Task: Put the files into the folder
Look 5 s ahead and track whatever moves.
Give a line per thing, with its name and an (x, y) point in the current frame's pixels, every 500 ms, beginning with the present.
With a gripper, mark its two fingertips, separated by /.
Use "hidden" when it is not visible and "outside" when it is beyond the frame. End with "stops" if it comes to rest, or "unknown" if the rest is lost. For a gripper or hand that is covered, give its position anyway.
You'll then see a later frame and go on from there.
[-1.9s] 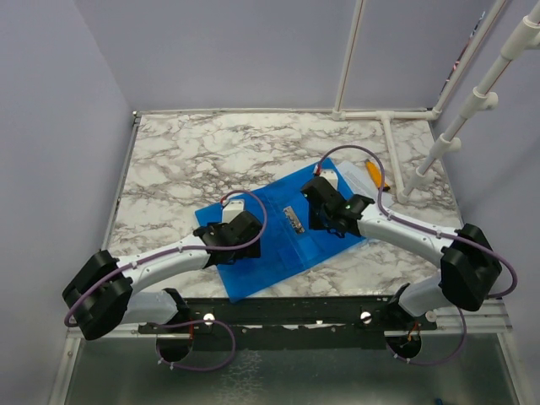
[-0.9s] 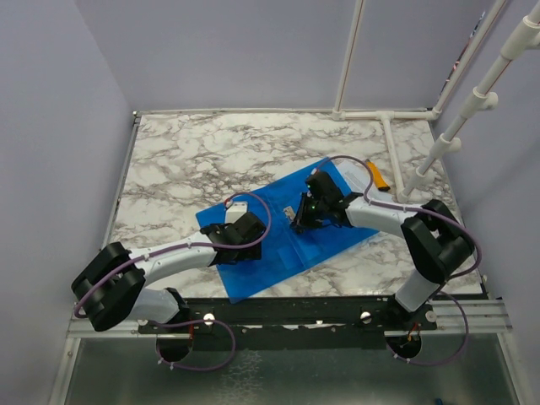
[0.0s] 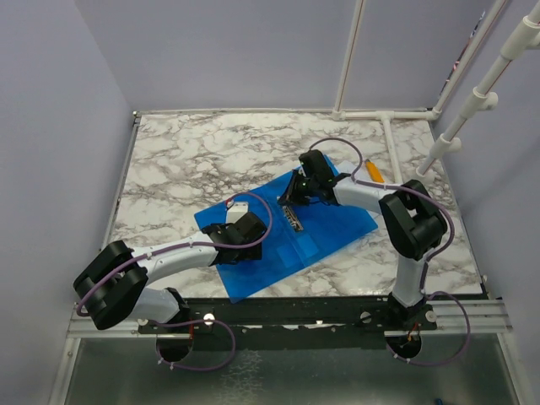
blue folder with metal clip: (285, 227) (285, 227) (285, 227) (283, 227) (278, 227) (261, 226) (247, 225) stops
robot's left gripper: (226, 251)/(254, 252) (226, 251)/(254, 251) (233, 238)/(262, 238) (225, 216)/(255, 216) (219, 218)/(248, 218) (221, 221)/(250, 221) (229, 219)/(258, 219) (273, 204)/(300, 205) (316, 191)/(340, 193) (324, 197)/(346, 198) (326, 197)/(347, 198)
robot's right gripper: (279, 202)/(279, 202) (286, 194)/(288, 194) (322, 187)/(344, 191) (346, 192)/(371, 200) (335, 205)/(357, 214) (313, 212)/(336, 220) (302, 216)/(326, 221) (337, 208)/(364, 218) (360, 213)/(382, 229) (363, 203)/(378, 219) (366, 206)/(371, 212)

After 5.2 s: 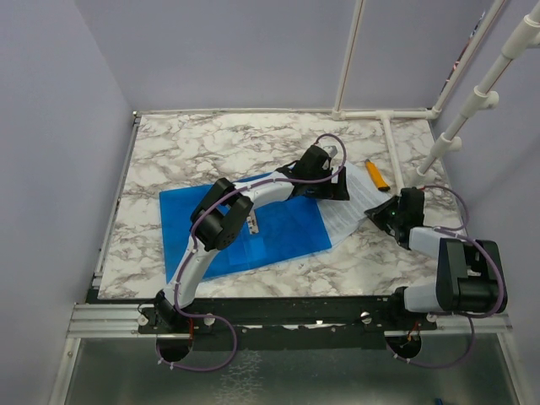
densely printed white sheet: (341, 203) (343, 203) (354, 196) (365, 195) (376, 178) (365, 185) (344, 197) (328, 208) (326, 209) (325, 210) (323, 213)
sparsely printed white sheet: hidden (343, 207) (354, 198) (365, 197) (376, 180) (364, 186) (344, 197) (327, 207) (326, 208) stops
robot's left gripper: (326, 197)/(347, 198) (328, 199)/(351, 201) (335, 192)/(357, 193) (338, 179)/(361, 180) (322, 183)/(345, 185) (304, 191)/(328, 193) (278, 201)/(297, 199) (277, 226)/(287, 225) (275, 236)/(280, 235) (278, 230)/(280, 230) (289, 225)/(291, 226)
robot's right gripper: (368, 212)/(369, 214) (371, 212)/(371, 212) (381, 193)/(381, 193) (391, 192)/(391, 192) (401, 177)/(401, 177) (392, 180)/(392, 180) (372, 188)/(372, 188) (363, 195)/(363, 195) stops

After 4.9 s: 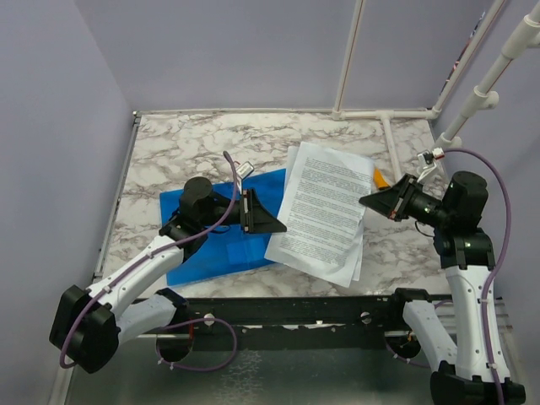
densely printed white sheet: (322, 213) (323, 213) (338, 213) (354, 215) (351, 209) (344, 192) (331, 174) (327, 172) stops
sparsely printed white sheet: (325, 211) (325, 211) (337, 213) (350, 220) (340, 220) stops
robot's left gripper: (285, 228)/(287, 228) (303, 224)/(303, 224) (320, 215)/(320, 215) (341, 211)/(341, 211) (347, 204)/(347, 204) (339, 185)/(339, 185) (319, 175)/(319, 175) (306, 171)/(306, 171) (305, 177)/(305, 177) (300, 181)/(300, 181) (300, 181)/(300, 181)
robot's right gripper: (362, 199)/(362, 199) (363, 199)/(363, 199) (373, 204)/(373, 204) (388, 219)/(388, 220) (394, 209)/(409, 223) (378, 197)/(397, 212) (363, 186)/(374, 192) (361, 187)/(359, 188) (368, 179)/(359, 179) (371, 168)/(367, 166) (349, 174)/(348, 175)

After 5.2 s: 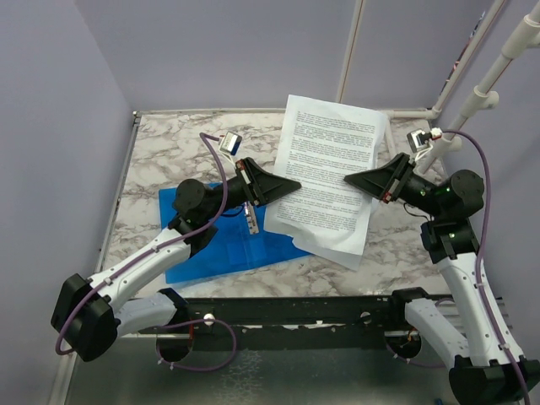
densely printed white sheet: (326, 173) (314, 177) (302, 181) (294, 190) (290, 201) (286, 205) (283, 207) (281, 211) (282, 213) stops
robot's left gripper: (300, 182)/(300, 182) (288, 185)/(292, 185) (245, 196)/(267, 191) (218, 211)/(246, 202) (204, 225)/(232, 215) (205, 234)/(232, 225) (207, 237)/(233, 228) (208, 236)/(234, 227) (208, 236)/(234, 227) (212, 235)/(238, 227) (228, 236)/(253, 228)
robot's right gripper: (347, 176)/(347, 176) (347, 172)/(347, 172) (319, 177)/(319, 177) (303, 185)/(303, 185) (295, 192)/(295, 192) (293, 196)/(293, 196) (289, 196)/(289, 196) (287, 202)/(287, 202) stops

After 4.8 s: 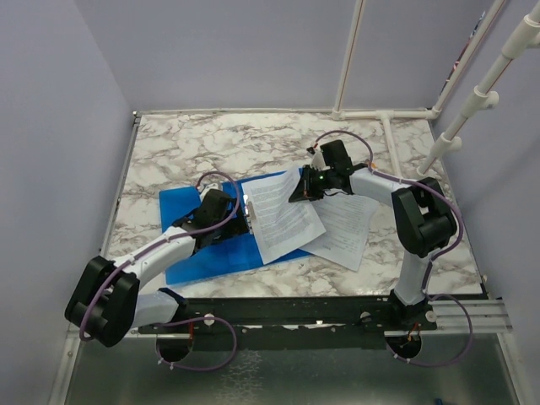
robot's left gripper: (222, 234)/(247, 226) (237, 232)/(261, 225) (239, 230)/(263, 223) (249, 237)/(272, 230) (262, 233)/(282, 224) stops
robot's right gripper: (289, 201)/(289, 201) (292, 208)/(292, 208) (293, 208)/(293, 208) (293, 207)/(293, 207) (293, 207)/(293, 207) (293, 207)/(293, 207) (297, 200)/(305, 202) (322, 186)/(343, 191) (345, 209)/(371, 220) (346, 218)/(372, 230) (353, 219)/(364, 224)

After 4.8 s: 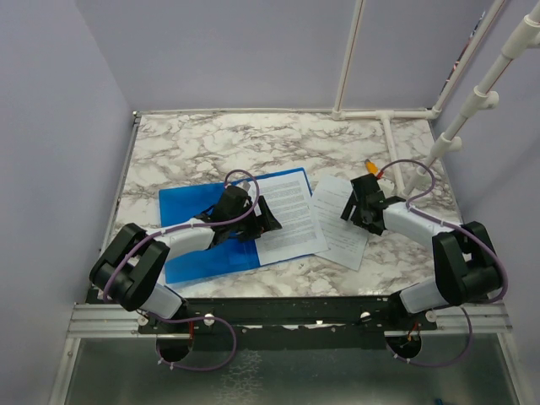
sparsely printed white sheet: (338, 222) (335, 220) (340, 219) (353, 193) (358, 180) (354, 178) (338, 183) (317, 190) (295, 197) (295, 198) (287, 203)
robot's left gripper: (261, 234)/(281, 226) (261, 234)/(281, 226) (261, 234)/(280, 226) (261, 234)/(281, 226) (262, 233)/(282, 224) (260, 232)/(280, 223) (260, 228)/(280, 219) (264, 207)/(284, 199) (265, 199)/(280, 191) (274, 199)/(274, 199) (273, 200)/(273, 200)
robot's right gripper: (348, 218)/(369, 227) (358, 221)/(358, 221) (366, 216)/(366, 216) (379, 185)/(379, 185) (383, 172)/(383, 172) (377, 173)/(377, 173) (371, 174)/(371, 174) (349, 176)/(349, 176) (322, 181)/(322, 181) (319, 184)/(319, 184) (320, 185)/(332, 186)

